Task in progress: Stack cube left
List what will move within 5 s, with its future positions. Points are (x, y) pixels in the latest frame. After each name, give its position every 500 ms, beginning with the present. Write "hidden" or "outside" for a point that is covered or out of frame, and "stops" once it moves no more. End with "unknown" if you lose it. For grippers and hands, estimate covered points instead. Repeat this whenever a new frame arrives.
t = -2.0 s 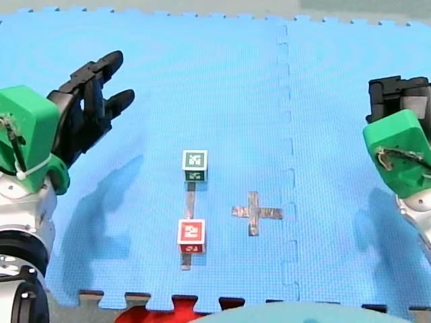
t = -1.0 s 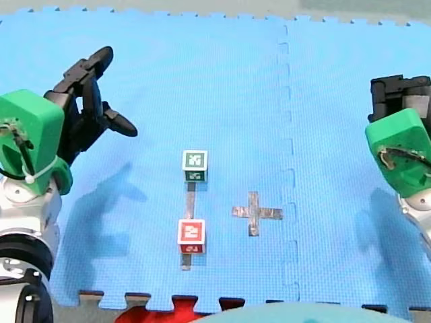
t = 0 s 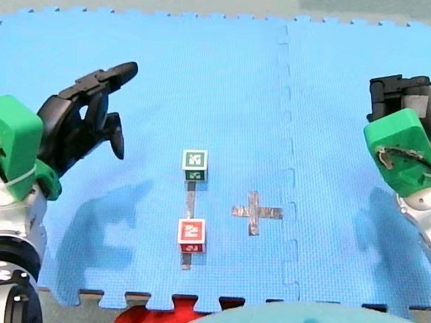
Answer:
robot's left hand: (111, 126) (105, 151) (104, 154) (104, 176) (120, 196) (134, 199) (146, 210) (142, 229) (145, 240) (157, 239) (169, 235)
robot's right hand: (360, 106) (358, 107) (360, 106) (363, 103) (363, 102) (363, 102) (364, 101) (365, 99) (366, 96) (366, 92) (366, 90)

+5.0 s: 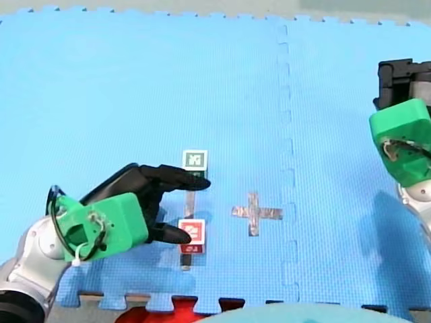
red cube: (191, 236) (191, 236) (191, 236) (191, 236) (191, 236) (191, 236) (191, 236) (191, 236) (191, 236) (197, 231) (197, 224)
robot's left hand: (170, 236) (165, 243) (145, 260) (146, 258) (166, 249) (183, 239) (176, 255) (153, 269) (155, 269) (172, 248) (174, 240)
robot's right hand: (366, 90) (368, 87) (368, 86) (371, 86) (370, 86) (372, 83) (373, 82) (374, 79) stops

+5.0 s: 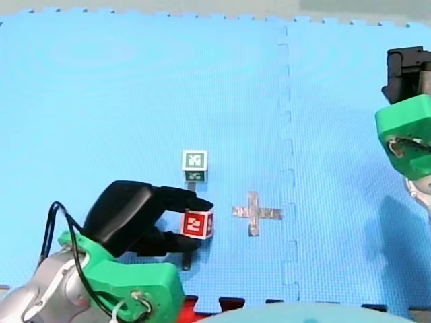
red cube: (197, 224) (194, 218) (204, 208) (216, 167) (219, 146) (225, 158) (233, 165) (238, 170) (242, 165) (247, 173) (255, 176)
robot's left hand: (174, 240) (171, 234) (182, 221) (189, 176) (187, 166) (201, 173) (208, 179) (214, 184) (216, 176) (221, 186) (228, 186)
robot's right hand: (375, 78) (374, 77) (367, 79) (358, 83) (358, 85) (358, 83) (355, 81) (353, 79) (348, 76) (341, 71) (341, 68)

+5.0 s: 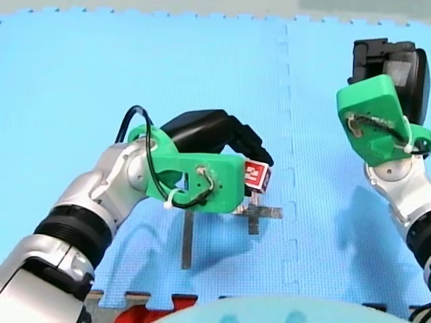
red cube: (255, 176) (254, 177) (245, 176) (246, 177) (247, 180) (253, 187) (258, 199) (256, 205) (251, 205) stops
robot's left hand: (228, 186) (227, 188) (218, 186) (216, 183) (221, 189) (228, 196) (233, 209) (230, 213) (225, 213) (224, 212) (232, 213)
robot's right hand: (341, 68) (345, 66) (360, 68) (366, 65) (367, 63) (368, 60) (367, 59) (369, 59) (369, 59) (368, 60) (366, 60)

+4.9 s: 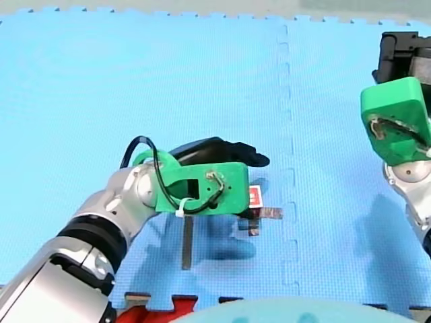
robot's left hand: (231, 212) (234, 213) (217, 191) (203, 169) (169, 147) (150, 152) (148, 132) (148, 127) (161, 135) (158, 146) (150, 150)
robot's right hand: (367, 60) (364, 60) (364, 62) (362, 64) (363, 68) (364, 69) (390, 82) (396, 81) (400, 79) stops

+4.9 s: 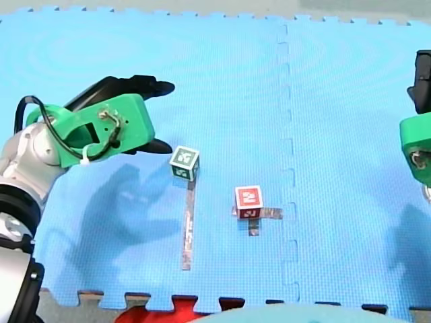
robot's left hand: (152, 149) (150, 154) (153, 159) (157, 171) (163, 183) (163, 192) (162, 197) (160, 197) (157, 197) (165, 187) (166, 181)
robot's right hand: (401, 78) (405, 80) (408, 82) (413, 82) (420, 82) (422, 85) (422, 90) (423, 93) (426, 95) (426, 98) (427, 98)

